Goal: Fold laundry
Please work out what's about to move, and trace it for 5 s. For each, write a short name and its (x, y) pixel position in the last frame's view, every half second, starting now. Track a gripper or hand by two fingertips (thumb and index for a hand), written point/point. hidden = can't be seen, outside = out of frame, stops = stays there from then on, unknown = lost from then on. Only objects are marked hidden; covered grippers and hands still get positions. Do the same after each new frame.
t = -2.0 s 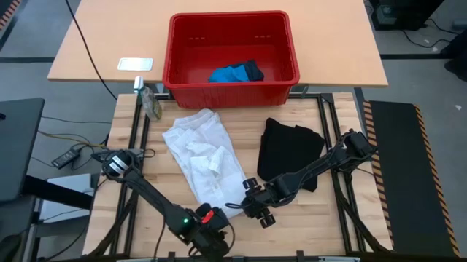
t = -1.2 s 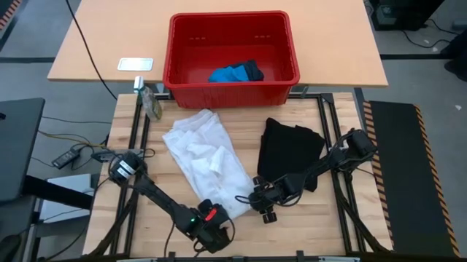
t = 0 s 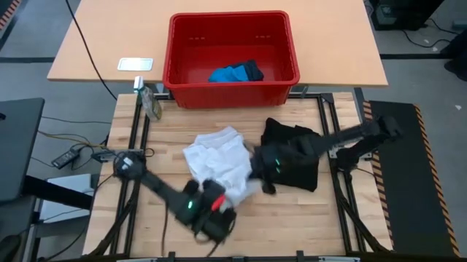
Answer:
white collared shirt: (222, 166) (219, 149) (216, 135) (209, 128) (208, 129) (213, 136) (219, 160) (224, 187) (224, 188) (225, 186) (227, 183)
robot's left gripper: (218, 195)/(218, 195) (194, 146)/(194, 146) (193, 123)/(193, 123) (189, 111)/(190, 111) (194, 113)/(194, 114) (192, 114)/(198, 116) (206, 148)/(211, 152) (213, 183)/(218, 187) (231, 213)/(234, 224) (225, 210)/(225, 227) (221, 208)/(219, 224)
robot's right gripper: (247, 180)/(247, 180) (234, 141)/(235, 141) (229, 119)/(229, 119) (230, 106)/(232, 103) (216, 128)/(218, 125) (225, 141)/(227, 139) (230, 175)/(231, 172) (237, 202)/(237, 198) (244, 207)/(245, 204) (258, 203)/(260, 199) (256, 192)/(258, 189)

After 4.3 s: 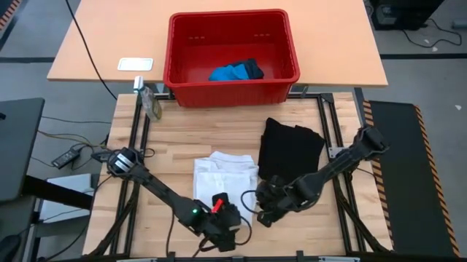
white collared shirt: (225, 188) (226, 184) (228, 181) (230, 178) (235, 182) (233, 183) (232, 182) (257, 179) (282, 176) (291, 174) (289, 172)
robot's left gripper: (236, 213)/(238, 229) (221, 208)/(221, 225) (222, 208)/(221, 219) (228, 201)/(228, 202) (230, 190)/(230, 192) (230, 190)/(230, 192) (235, 183)/(235, 184) (242, 181)/(242, 183) (274, 160)/(274, 161) (286, 167)/(286, 168) (290, 139)/(290, 140)
robot's right gripper: (256, 203)/(258, 200) (256, 197)/(258, 193) (261, 196)/(263, 194) (272, 207)/(275, 205) (271, 207)/(274, 203) (248, 200)/(250, 178) (247, 189)/(248, 169) (255, 179)/(255, 176) (289, 170)/(290, 169) (303, 179)/(304, 178) (301, 156)/(302, 155)

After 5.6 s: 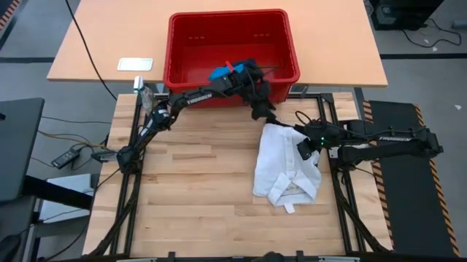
white collared shirt: (287, 166) (286, 154) (287, 152) (286, 150) (285, 146) (284, 140) (285, 138) (285, 138) (285, 139) (286, 143) (286, 146)
black folded garment: (290, 154) hidden (288, 149) (288, 148) (287, 145) (286, 141) (286, 140) (286, 140) (286, 141) stops
robot's left gripper: (276, 111)/(276, 119) (279, 113)/(274, 124) (281, 128)/(275, 136) (280, 120)/(280, 121) (283, 118)/(283, 119) (274, 108)/(276, 111) (270, 101)/(272, 106) (284, 122)/(283, 129) (273, 126)/(273, 133) (275, 148)/(275, 155) (270, 139)/(271, 146)
robot's right gripper: (298, 145)/(299, 144) (298, 136)/(299, 135) (301, 132)/(302, 132) (303, 132)/(304, 132) (308, 128)/(310, 127) (305, 120)/(317, 119) (307, 115)/(318, 116) (289, 120)/(297, 119) (291, 130)/(299, 129) (285, 121)/(292, 118) (289, 128)/(296, 126)

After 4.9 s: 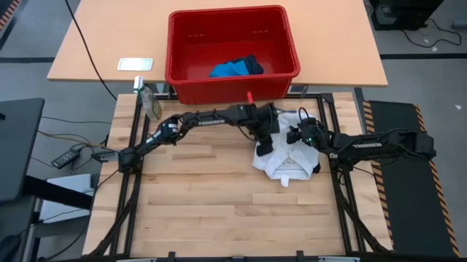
bright blue shorts: (230, 71) (230, 71) (230, 71) (231, 72) (231, 74) (229, 75) (227, 73) (226, 47) (231, 91) (224, 137) (221, 156)
dark navy garment: (249, 68) (249, 68) (249, 68) (249, 68) (249, 71) (248, 72) (246, 71) (245, 53) (242, 81) (222, 123) (221, 142)
hand on the left: outside outside outside (208, 253)/(207, 242) (206, 241)/(204, 230) (201, 239)/(200, 228) (193, 234)/(191, 223) outside outside outside outside
hand on the right: outside outside outside outside (264, 228)/(271, 217) (256, 219)/(266, 209) (258, 213)/(266, 205) (276, 240)/(284, 232) outside outside outside
robot's left gripper: (272, 144)/(273, 151) (259, 105)/(261, 113) (227, 73)/(233, 78) (218, 82)/(223, 85) (217, 79)/(222, 82) (215, 80)/(219, 83) (210, 73)/(215, 77) (199, 50)/(206, 55) (189, 64)/(196, 69) (187, 109)/(195, 116) (186, 150)/(192, 155)
robot's right gripper: (291, 127)/(298, 125) (278, 121)/(283, 118) (272, 112)/(273, 108) (257, 60)/(264, 58) (242, 63)/(248, 58) (238, 74)/(247, 68) (238, 73)/(238, 73) (237, 33)/(238, 32) (239, 71)/(239, 70) (220, 116)/(220, 115) (215, 150)/(216, 149)

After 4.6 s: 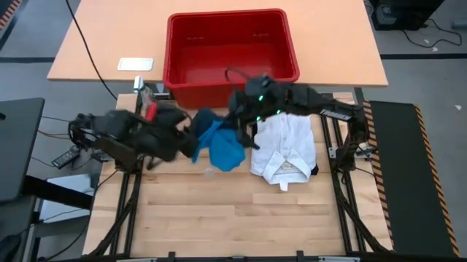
bright blue shorts: (222, 145) (221, 159) (219, 173) (218, 185) (218, 185) (216, 181) (214, 167) (213, 152) (214, 153) (218, 154) (221, 155)
dark navy garment: (217, 132) (222, 144) (226, 157) (229, 167) (229, 167) (229, 165) (231, 160) (233, 154) stops
robot's left gripper: (188, 116)/(197, 123) (186, 154)/(191, 159) (191, 164)/(196, 169) (199, 170)/(201, 179) (195, 168)/(198, 176) (197, 166)/(200, 174) (196, 167)/(201, 173) (196, 164)/(199, 169) (191, 144)/(194, 152) stops
robot's right gripper: (217, 126)/(217, 125) (216, 154)/(216, 153) (233, 181)/(237, 176) (216, 143)/(224, 138) (216, 183)/(213, 173) (219, 201)/(214, 193) (212, 155)/(212, 148) (207, 159)/(205, 147) (199, 165)/(196, 153) (202, 168)/(198, 160) (199, 157)/(199, 156)

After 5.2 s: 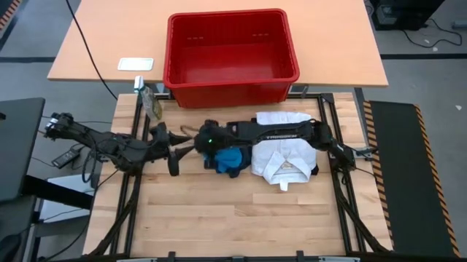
bright blue shorts: (223, 155) (235, 147) (242, 142) (230, 147) (223, 146) (217, 145) (215, 154) (218, 178) (222, 202) (219, 209) (213, 206)
robot's left gripper: (193, 140)/(196, 148) (194, 131)/(198, 140) (198, 124)/(202, 136) (215, 129)/(219, 145) (219, 140)/(219, 148) (209, 143)/(209, 144) (204, 143)/(204, 143) (202, 166)/(202, 168) (184, 209)/(184, 209) (174, 196)/(175, 196) (169, 199)/(174, 202)
robot's right gripper: (199, 147)/(199, 146) (218, 107)/(218, 106) (230, 105)/(231, 104) (231, 125)/(230, 124) (233, 127)/(232, 126) (231, 108)/(231, 107) (222, 137)/(222, 136) (219, 156)/(220, 155) (226, 201)/(227, 200) (212, 164)/(213, 162) (223, 155)/(226, 149)

